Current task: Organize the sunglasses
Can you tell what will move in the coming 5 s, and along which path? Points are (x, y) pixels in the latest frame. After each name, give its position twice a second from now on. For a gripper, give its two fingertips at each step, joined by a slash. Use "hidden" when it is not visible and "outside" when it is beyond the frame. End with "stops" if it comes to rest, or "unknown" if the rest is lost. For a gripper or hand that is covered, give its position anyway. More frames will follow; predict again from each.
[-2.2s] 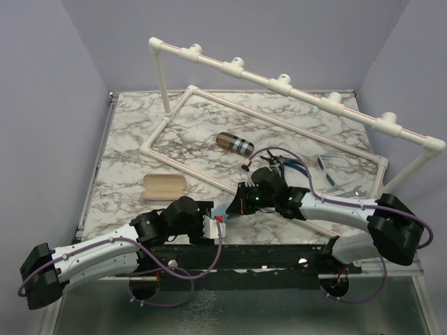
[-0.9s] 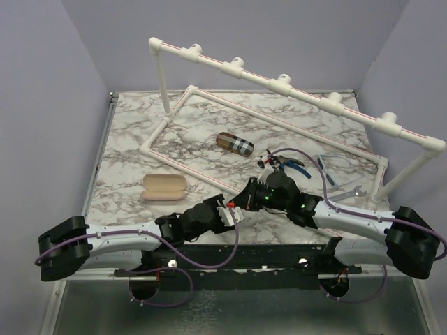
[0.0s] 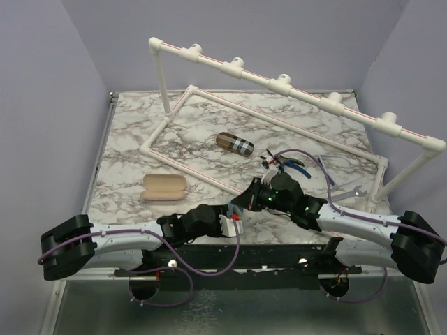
light blue cleaning cloth: (231, 209) (230, 209) (233, 206) (226, 189) (225, 204) (212, 211) (212, 215) (217, 219) (217, 225) (216, 222) (215, 221)
robot's left gripper: (226, 209)/(228, 223) (229, 214)/(229, 214) (220, 201)/(220, 201) (206, 184)/(206, 184) (204, 195)/(204, 195) (200, 221)/(200, 221) (196, 229)/(196, 229) (196, 226)/(196, 226) (198, 221)/(198, 221) (197, 217)/(197, 217) (200, 211)/(200, 211)
robot's right gripper: (233, 200)/(233, 200) (233, 200)/(233, 200) (233, 197)/(233, 197) (228, 182)/(228, 182) (224, 202)/(224, 202) (219, 229)/(219, 229) (222, 236)/(226, 236) (231, 236)/(236, 232) (237, 232)/(242, 227) (246, 228)/(253, 224) (234, 232)/(238, 225)

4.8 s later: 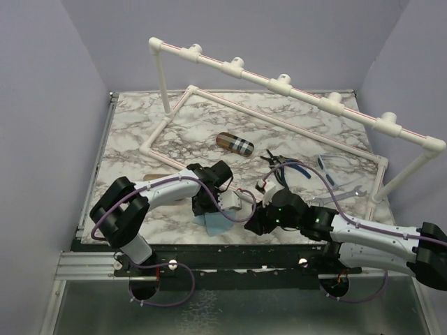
robot's right gripper: (244, 227)/(250, 222) (226, 241)/(230, 230) (206, 238)/(210, 229) (205, 234)/(210, 227) (208, 232)/(213, 226) (213, 226)/(214, 226) (221, 228)/(221, 228) (223, 226)/(223, 226) (225, 225)/(225, 225) (226, 223)/(226, 223) (225, 233)/(225, 233)

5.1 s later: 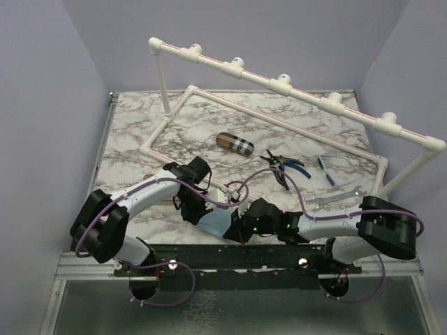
robot's left gripper: (197, 224)/(197, 224) (201, 217)/(201, 217) (201, 214)/(201, 214) (201, 214)/(201, 214) (201, 213)/(201, 213) (201, 213)/(201, 213) (197, 209)/(198, 216) (201, 203)/(202, 208) (198, 222)/(198, 226) (193, 218)/(193, 227) (198, 209)/(196, 227)
robot's right gripper: (224, 235)/(224, 235) (230, 231)/(230, 231) (233, 219)/(233, 219) (234, 217)/(234, 217) (235, 216)/(235, 216) (234, 215)/(234, 215) (237, 215)/(241, 214) (236, 213)/(237, 212) (229, 225)/(229, 225) (235, 226)/(236, 225) (228, 236)/(231, 225)

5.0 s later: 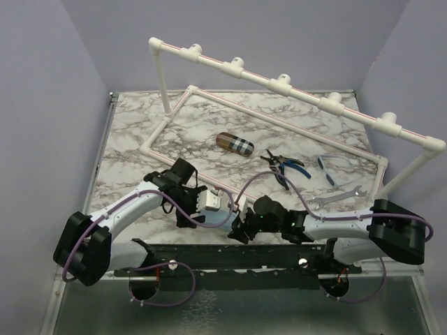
light blue cleaning cloth: (219, 219) (218, 220) (218, 221) (217, 220) (212, 218) (200, 205) (180, 189) (154, 186) (156, 183) (166, 177) (178, 178)
robot's left gripper: (198, 208)/(196, 227) (201, 214)/(199, 222) (201, 215)/(200, 222) (202, 220)/(202, 220) (197, 218)/(197, 218) (188, 207)/(188, 207) (158, 183)/(158, 183) (142, 174)/(142, 174) (144, 176)/(144, 176) (160, 166)/(160, 166) (165, 164)/(165, 164)
robot's right gripper: (228, 236)/(231, 225) (229, 235)/(231, 227) (229, 230)/(230, 227) (230, 230)/(230, 230) (228, 224)/(228, 223) (219, 207)/(219, 207) (192, 185)/(192, 185) (178, 178)/(178, 178) (178, 177)/(178, 177) (182, 189)/(183, 185) (182, 190)/(186, 178)

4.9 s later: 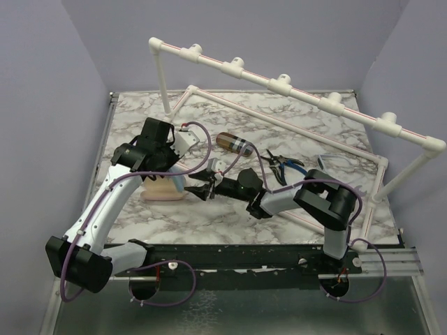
light blue cleaning cloth: (178, 179) (175, 177) (174, 175) (174, 174) (176, 176) (174, 180) (169, 180) hidden hidden hidden (166, 198)
robot's left gripper: (165, 165)/(165, 165) (165, 163)/(165, 163) (166, 161)/(166, 161) (166, 161)/(166, 161) (164, 164)/(164, 164) (154, 176)/(154, 176) (151, 170)/(151, 170) (150, 180)/(150, 180) (148, 187)/(148, 187) stops
robot's right gripper: (184, 189)/(187, 177) (175, 189)/(182, 175) (168, 188)/(175, 176) (171, 181)/(175, 175) (176, 180)/(176, 179) (179, 185)/(179, 185) (175, 177)/(175, 177) (179, 184)/(179, 183) (178, 193)/(178, 193) (176, 196)/(176, 196) (176, 200)/(176, 199)

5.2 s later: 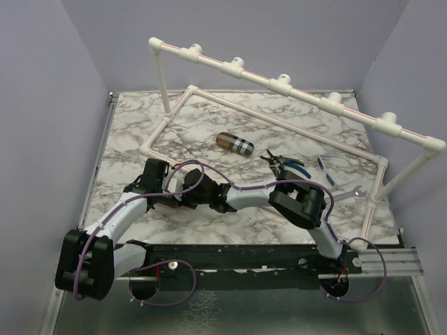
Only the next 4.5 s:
open pink glasses case: (168, 191) (168, 191) (169, 191) (170, 191) (171, 191) (171, 191) (170, 190) (170, 190) (171, 192) (174, 200)
robot's left gripper: (143, 188)/(143, 188) (139, 188)/(142, 193) (141, 179)/(147, 191) (141, 178)/(151, 194) (142, 174)/(153, 190) (151, 180)/(162, 195) (151, 180)/(162, 194) (144, 177)/(155, 189) (141, 175)/(152, 186) (155, 176)/(163, 192)
robot's right gripper: (176, 201)/(177, 200) (176, 205)/(176, 202) (174, 199)/(175, 195) (180, 192)/(191, 179) (183, 190)/(188, 185) (186, 187)/(188, 184) (183, 187)/(188, 180) (186, 194)/(192, 186) (188, 193)/(189, 191) (195, 189)/(196, 187)

